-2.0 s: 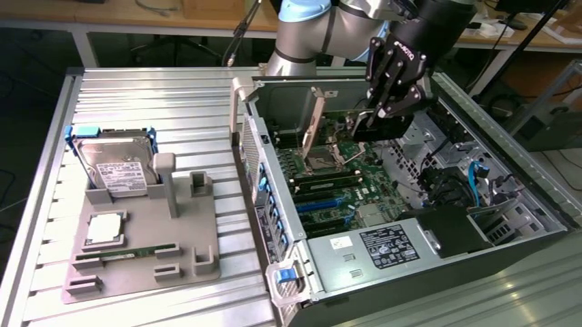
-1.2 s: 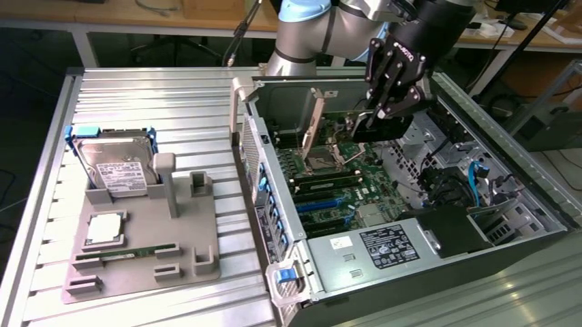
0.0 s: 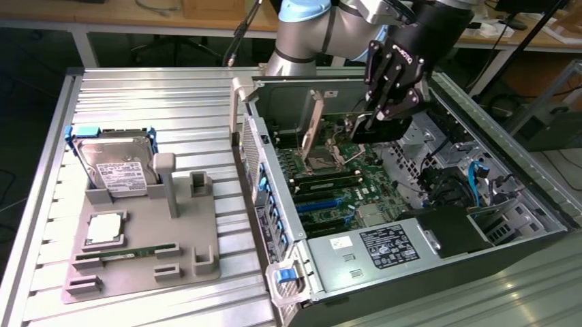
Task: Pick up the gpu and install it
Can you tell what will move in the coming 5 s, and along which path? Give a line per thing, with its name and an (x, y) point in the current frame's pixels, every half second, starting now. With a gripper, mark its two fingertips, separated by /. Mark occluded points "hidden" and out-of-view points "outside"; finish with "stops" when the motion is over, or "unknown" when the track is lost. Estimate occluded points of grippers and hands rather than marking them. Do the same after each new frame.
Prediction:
graphics card with black cooler: (356, 127) (355, 129) (354, 132) (352, 136) (351, 138) stops
gripper: (367, 117)/(372, 125) (366, 119)/(371, 127) (364, 122)/(369, 130) (362, 127)/(367, 135) (362, 128)/(366, 136) stops

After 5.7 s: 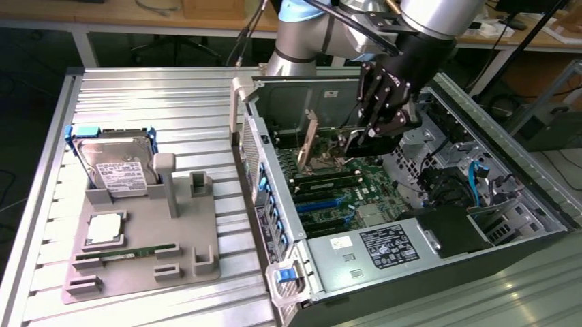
graphics card with black cooler: (348, 143) (347, 144) (346, 146) (346, 147) (345, 147) (345, 148) (344, 150) (342, 154) (340, 158) (338, 161) (337, 165)
gripper: (359, 133)/(364, 141) (358, 135)/(363, 143) (358, 135)/(362, 144) (358, 135)/(362, 144) (358, 135)/(362, 144) (357, 137)/(362, 145) (356, 141)/(360, 149) (354, 145)/(358, 153) (351, 149)/(355, 158) (348, 154)/(352, 162) (347, 158)/(351, 166)

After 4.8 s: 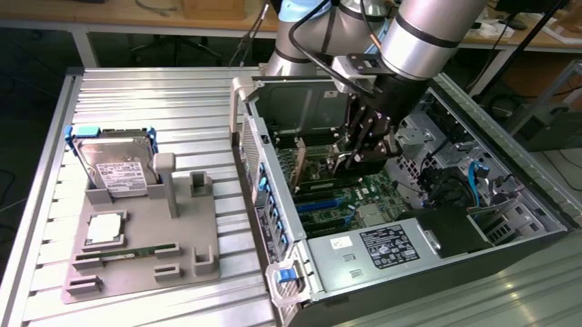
graphics card with black cooler: (337, 163) (336, 167) (334, 170) (333, 174) (331, 177) (329, 180) (326, 183) (325, 186) (323, 188) stops
gripper: (347, 156)/(351, 164) (347, 160)/(351, 168) (346, 164)/(350, 172) (344, 167)/(347, 176) (340, 171)/(344, 180) (338, 174)/(341, 183) (336, 177)/(339, 185) (333, 179)/(337, 188) (331, 181)/(334, 190) (328, 184)/(332, 192) (327, 185)/(331, 193)

